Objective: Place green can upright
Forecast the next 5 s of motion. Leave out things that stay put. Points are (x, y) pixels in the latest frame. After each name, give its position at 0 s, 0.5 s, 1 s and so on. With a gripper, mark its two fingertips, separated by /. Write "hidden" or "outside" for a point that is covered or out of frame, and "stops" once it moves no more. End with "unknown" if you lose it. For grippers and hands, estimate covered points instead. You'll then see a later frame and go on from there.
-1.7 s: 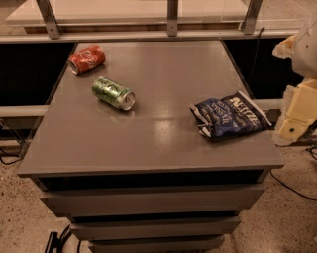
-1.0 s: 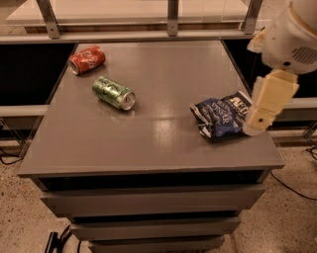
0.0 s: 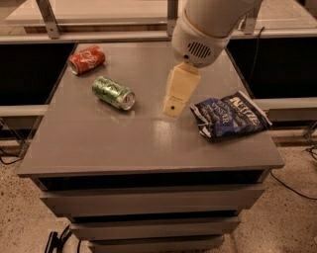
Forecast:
robot gripper: (168, 119)/(174, 46) (153, 118)/(160, 48) (138, 117)/(146, 49) (124, 115)/(132, 49) (112, 110)/(120, 47) (104, 107)/(117, 47) (96, 104)/(114, 47) (89, 101)/(113, 48) (88, 101)/(113, 48) (88, 103)/(108, 47) (90, 105)/(102, 46)

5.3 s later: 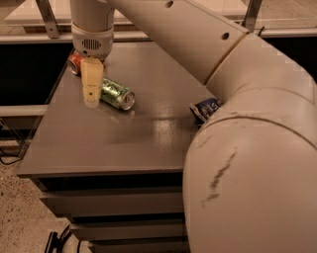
robot gripper: (92, 106)/(99, 45) (94, 107)/(101, 46) (105, 110)/(109, 47) (122, 115)/(109, 50) (128, 117)/(104, 52) (132, 116)/(98, 53) (137, 114)/(87, 56) (142, 113)/(77, 62) (143, 110)/(72, 66) (147, 103)/(72, 73) (147, 97)/(69, 81)

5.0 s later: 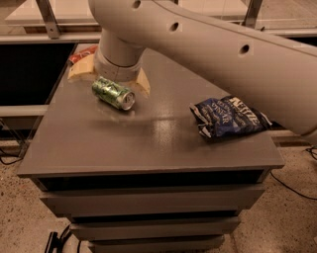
robot gripper: (147, 97)/(69, 81) (147, 95)/(69, 83) (147, 88)/(70, 83) (146, 79)/(73, 83) (147, 73)/(79, 86) (147, 70)/(83, 91) (148, 73)/(87, 98) (145, 76)/(87, 104) (145, 77)/(88, 107) (145, 77)/(90, 109) (145, 77)/(90, 110)

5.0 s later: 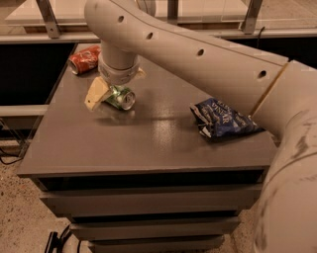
green soda can: (113, 93) (113, 93) (113, 93) (113, 93) (113, 93) (113, 93) (113, 93) (114, 93) (115, 92) (116, 89) (116, 86)
robot gripper: (145, 77)/(90, 110) (142, 77)/(88, 111) (139, 75)/(86, 111) (137, 75)/(84, 112) (137, 76)/(86, 115) (140, 77)/(90, 115) (143, 78)/(94, 116) (139, 84)/(103, 114) (135, 87)/(113, 109) (135, 86)/(115, 107) (136, 83)/(115, 104)

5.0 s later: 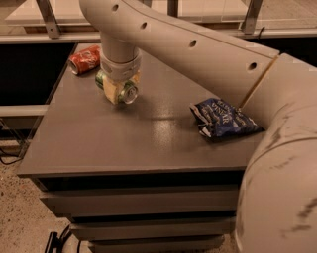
green soda can: (116, 86) (116, 84) (115, 83) (116, 83) (121, 84) (123, 82) (134, 80) (142, 80) (142, 80) (143, 81) (146, 84)
robot gripper: (136, 83)/(115, 104) (136, 82)/(113, 103) (135, 82)/(112, 101) (136, 84)/(110, 100) (139, 88)/(111, 99) (141, 87)/(113, 97) (152, 88)/(121, 92) (159, 92)/(128, 90) (158, 93)/(127, 89) (157, 95)/(127, 87) (154, 99)/(128, 83)

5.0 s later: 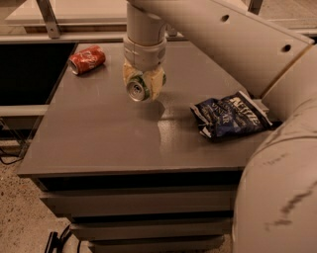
green soda can: (146, 84) (145, 84) (146, 86) (147, 89) (149, 91) (148, 96) (147, 102) (139, 99) (133, 95) (133, 93) (134, 92)
robot gripper: (154, 99)/(128, 83) (148, 101)/(129, 80) (147, 103)/(130, 80) (148, 106)/(131, 81) (148, 108)/(133, 82) (146, 114)/(132, 86) (144, 120)/(132, 90) (135, 116)/(125, 86) (127, 111)/(120, 82) (125, 108)/(121, 80) (125, 106)/(124, 78)

